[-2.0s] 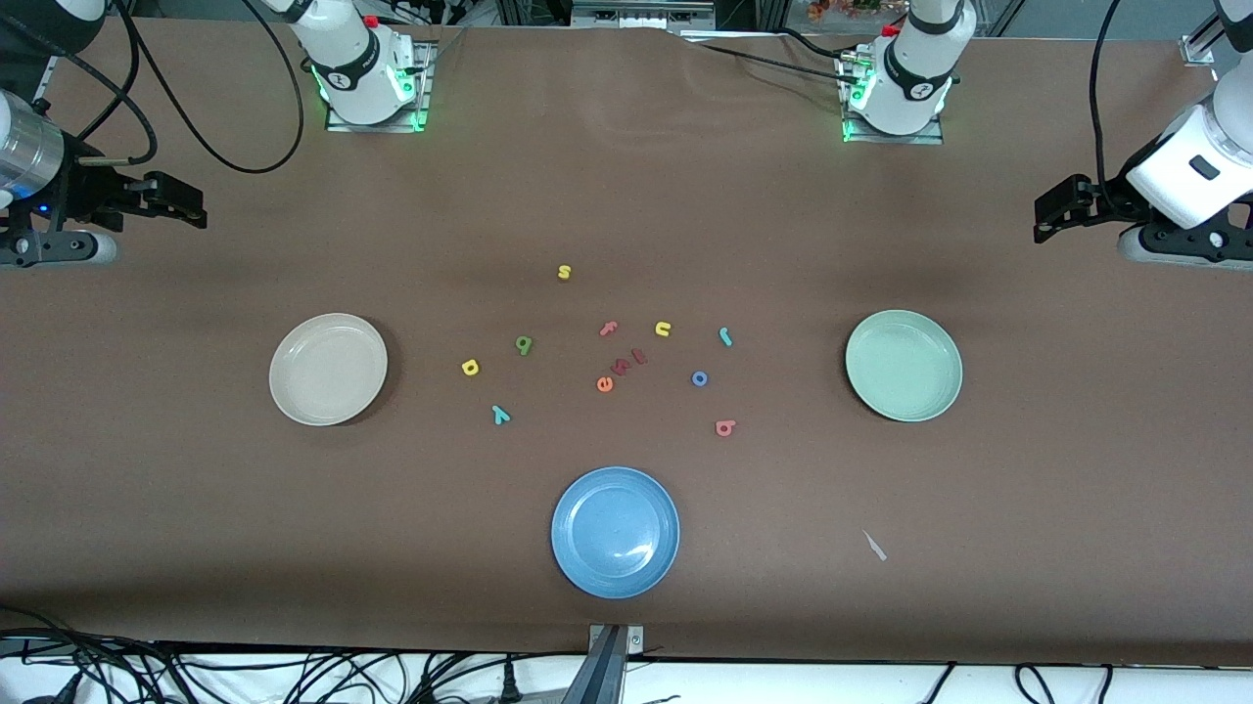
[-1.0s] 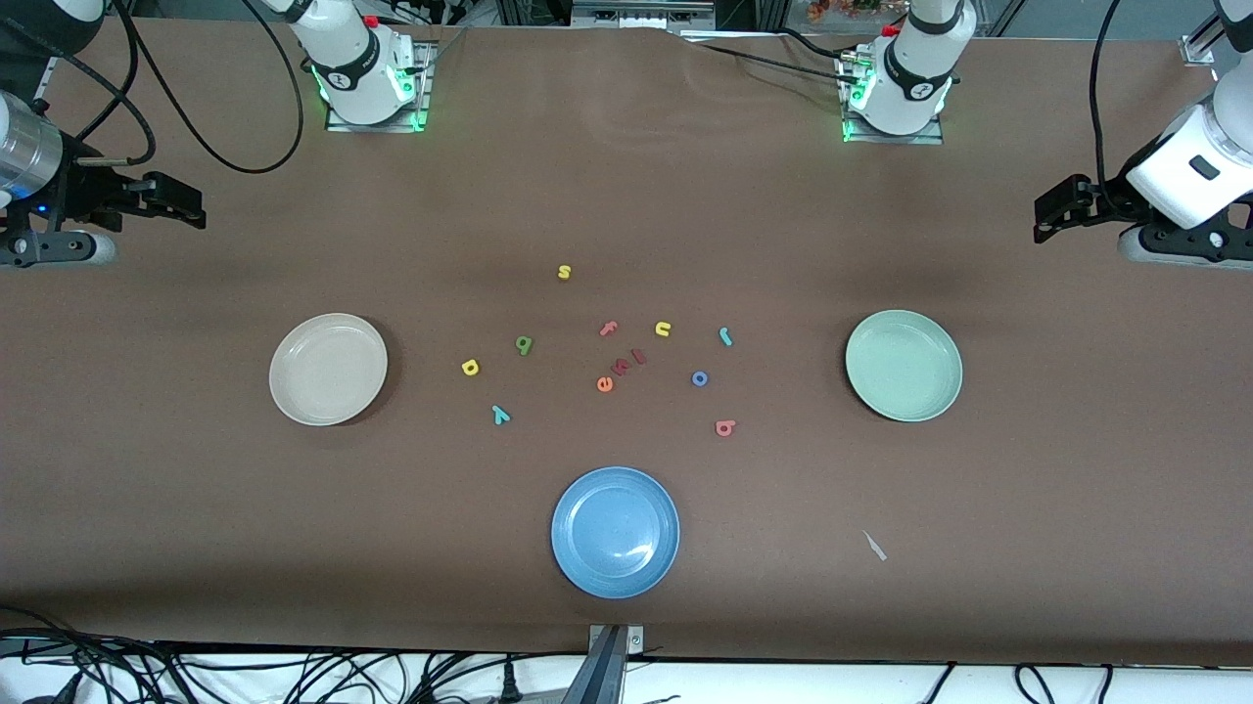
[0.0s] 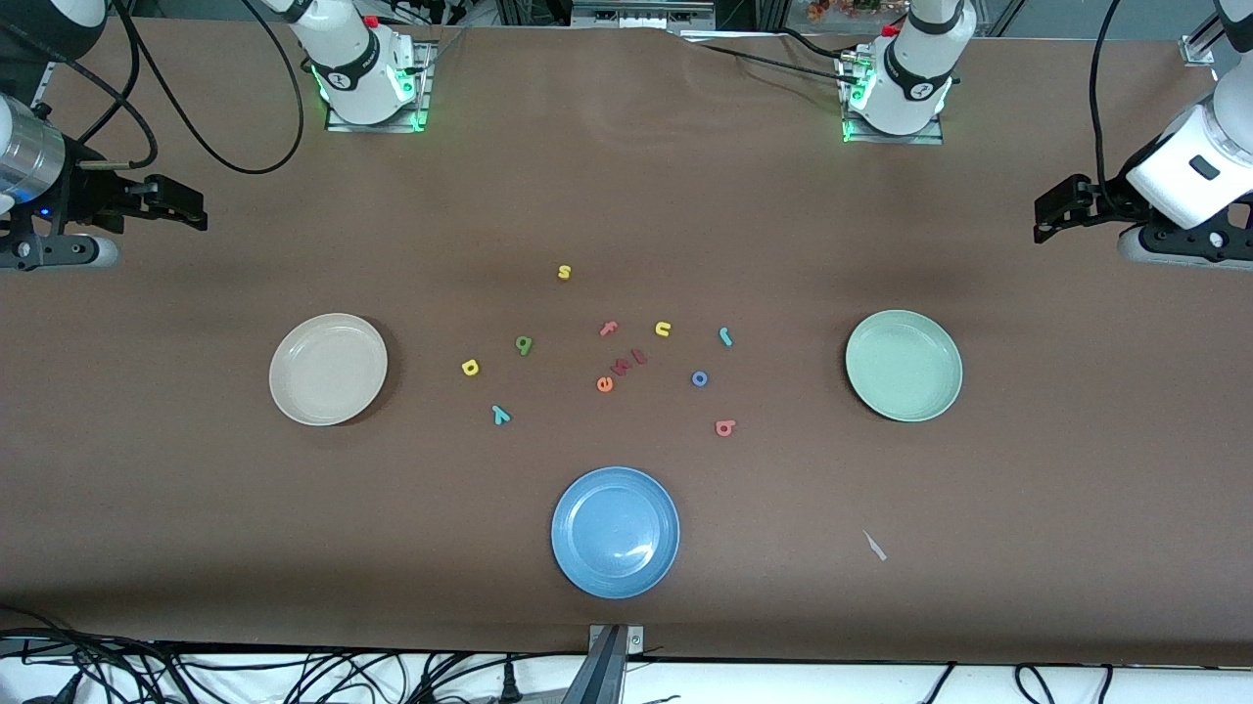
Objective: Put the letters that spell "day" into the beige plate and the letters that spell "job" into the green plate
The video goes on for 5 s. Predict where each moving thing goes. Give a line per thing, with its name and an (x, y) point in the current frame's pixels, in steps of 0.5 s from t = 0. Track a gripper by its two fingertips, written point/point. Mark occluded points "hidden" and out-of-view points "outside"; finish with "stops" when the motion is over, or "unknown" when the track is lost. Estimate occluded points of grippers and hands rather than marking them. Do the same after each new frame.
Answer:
robot's left gripper: (1038, 236)/(1118, 242) (1038, 236)/(1118, 242) (1037, 236)/(1116, 243) (1013, 241)/(1089, 249) (928, 254)/(996, 265) (829, 286)/(893, 284) (760, 317)/(817, 301) (716, 328)/(768, 308) (705, 337)/(753, 318) (706, 342)/(739, 330) (711, 342)/(735, 334)
robot's right gripper: (127, 227)/(203, 224) (127, 227)/(203, 224) (129, 227)/(205, 224) (131, 229)/(206, 225) (132, 230)/(207, 227) (160, 251)/(232, 246) (192, 268)/(261, 261) (255, 285)/(321, 271) (307, 308)/(371, 298) (341, 319)/(402, 313) (387, 337)/(444, 337)

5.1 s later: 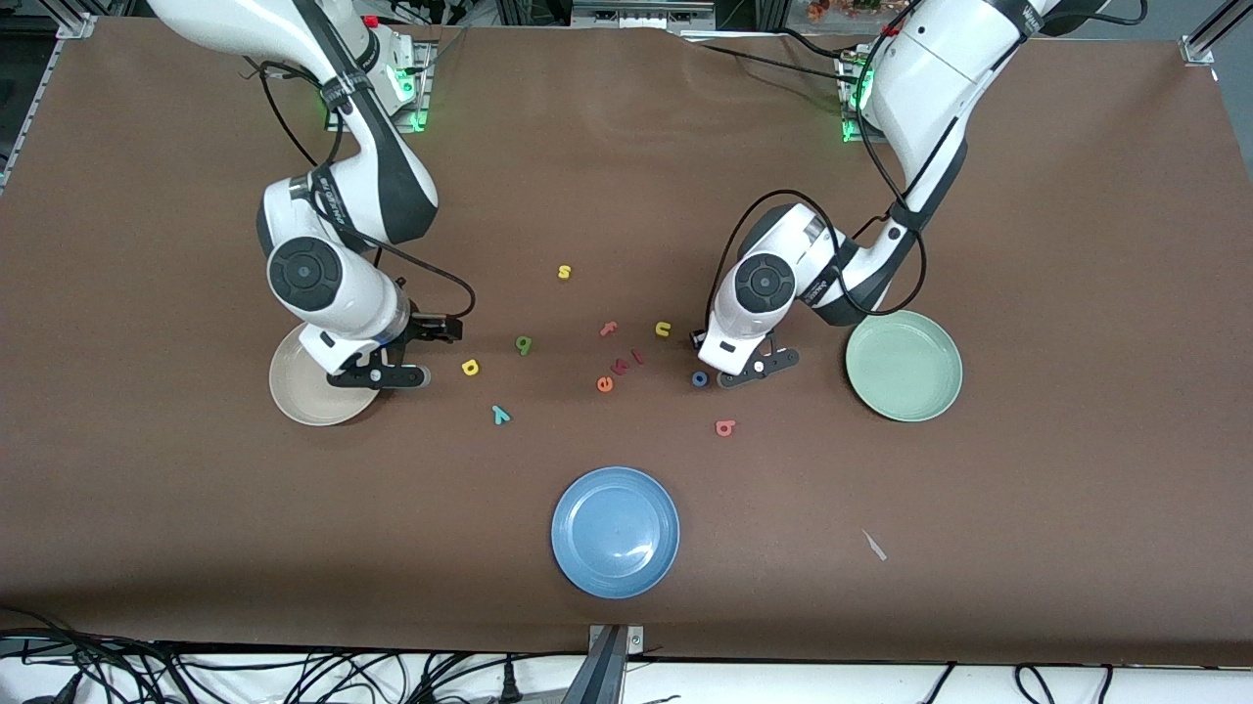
robot's left gripper: (713, 342)/(735, 334) (717, 342)/(734, 336) (718, 343)/(732, 338) (722, 343)/(726, 341) (723, 343)/(726, 342) (723, 344)/(727, 343) (724, 345)/(728, 343) (749, 342)/(753, 340) (797, 339)/(802, 338) (860, 356)/(865, 356) (889, 361)/(894, 361)
robot's right gripper: (391, 338)/(447, 338) (409, 349)/(463, 349) (423, 355)/(475, 354) (432, 360)/(482, 359) (435, 360)/(483, 358) (437, 363)/(484, 355) (443, 364)/(488, 350) (443, 369)/(486, 350) (447, 369)/(483, 352) stops

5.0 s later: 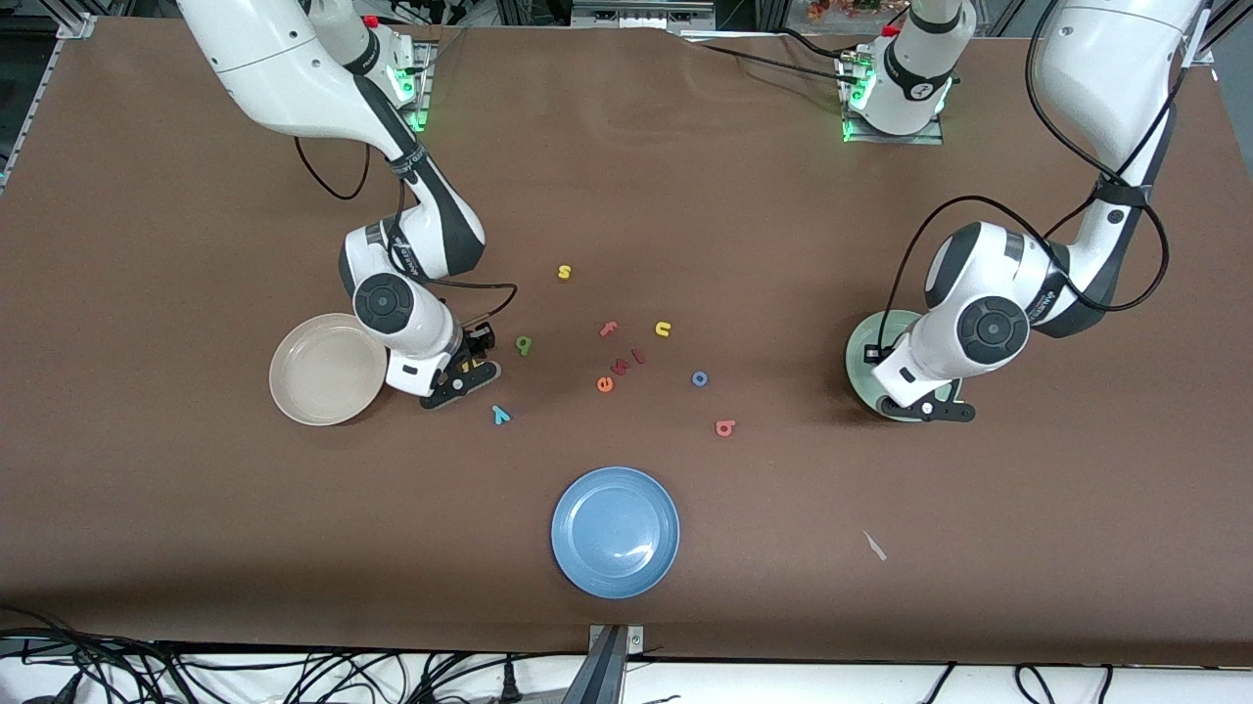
yellow letter d: (470, 368) (470, 368) (470, 368) (470, 368) (470, 368) (470, 368) (470, 368) (469, 368) (445, 378) hidden hidden
robot's left gripper: (888, 361)/(893, 361) (892, 366)/(897, 366) (887, 365)/(894, 366) (878, 364)/(919, 368) (868, 356)/(923, 361) (844, 356)/(899, 355) (802, 352)/(856, 344) (756, 355)/(808, 341) (727, 353)/(778, 337) (699, 353)/(748, 336) (685, 355)/(733, 338)
robot's right gripper: (454, 368)/(481, 355) (455, 368)/(479, 356) (456, 368)/(477, 358) (457, 368)/(476, 359) (459, 368)/(475, 359) (460, 367)/(474, 360) (460, 367)/(474, 360) (463, 368)/(476, 361) (438, 378)/(452, 371) (388, 375)/(402, 368) (352, 361)/(366, 353)

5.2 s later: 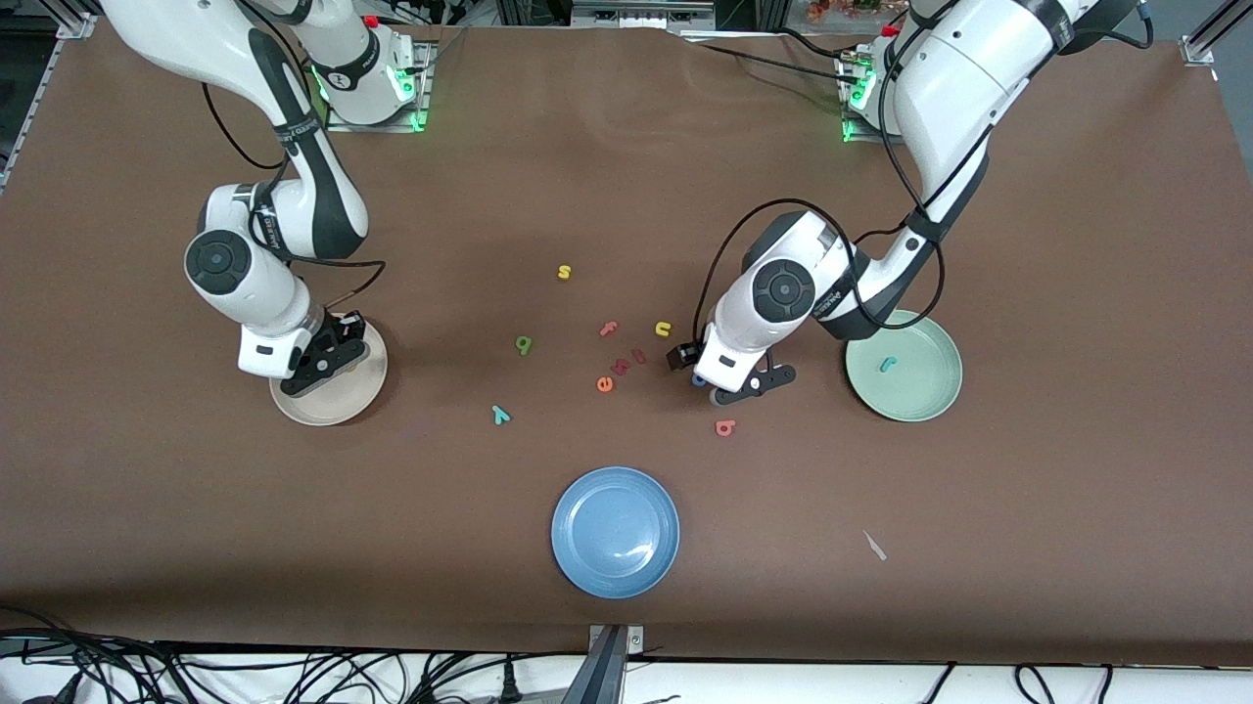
robot's left gripper: (682, 363)/(730, 346) (684, 373)/(731, 359) (689, 380)/(723, 371) (685, 382)/(716, 374) (687, 383)/(716, 375) (688, 382)/(715, 375) (691, 381)/(713, 376) (695, 381)/(708, 378) (702, 391)/(715, 387) (735, 390)/(749, 387) (779, 381)/(794, 379)
robot's right gripper: (336, 364)/(350, 356) (319, 373)/(347, 356) (326, 372)/(376, 350) (362, 366)/(413, 348) (396, 383)/(446, 361) (423, 397)/(471, 372) (447, 412)/(492, 384) (464, 419)/(507, 391) (473, 421)/(511, 395) (480, 418)/(514, 395) (486, 417)/(513, 398)

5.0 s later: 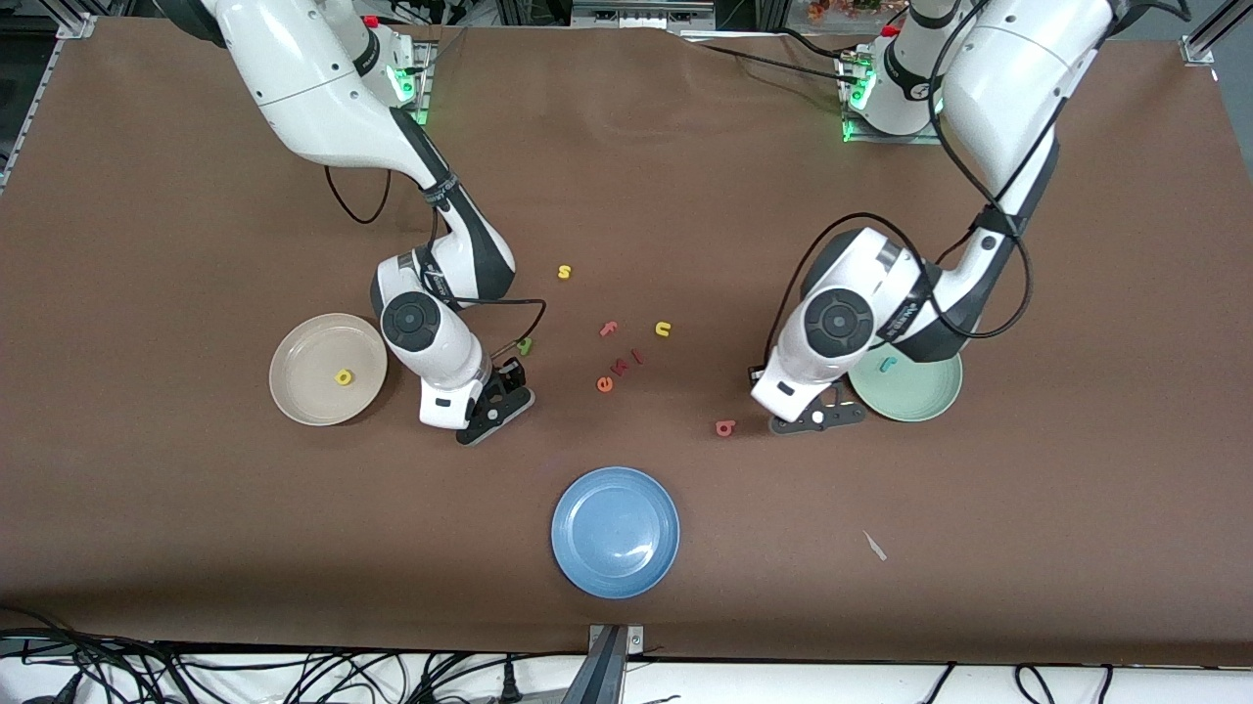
robot's left gripper: (778, 381)/(793, 379) (849, 359)/(864, 360) (911, 348)/(926, 350) (921, 348)/(934, 351) (911, 348)/(924, 351) (902, 348)/(930, 354) (906, 347)/(957, 356) (904, 340)/(959, 351) (884, 345)/(942, 352) (832, 354)/(889, 346) (802, 372)/(853, 350)
robot's right gripper: (486, 417)/(513, 398) (491, 415)/(514, 399) (493, 414)/(512, 400) (496, 413)/(509, 404) (498, 412)/(507, 405) (500, 411)/(506, 407) (500, 410)/(506, 407) (498, 406)/(504, 402) (479, 396)/(485, 393) (420, 380)/(426, 376) (352, 350)/(358, 346)

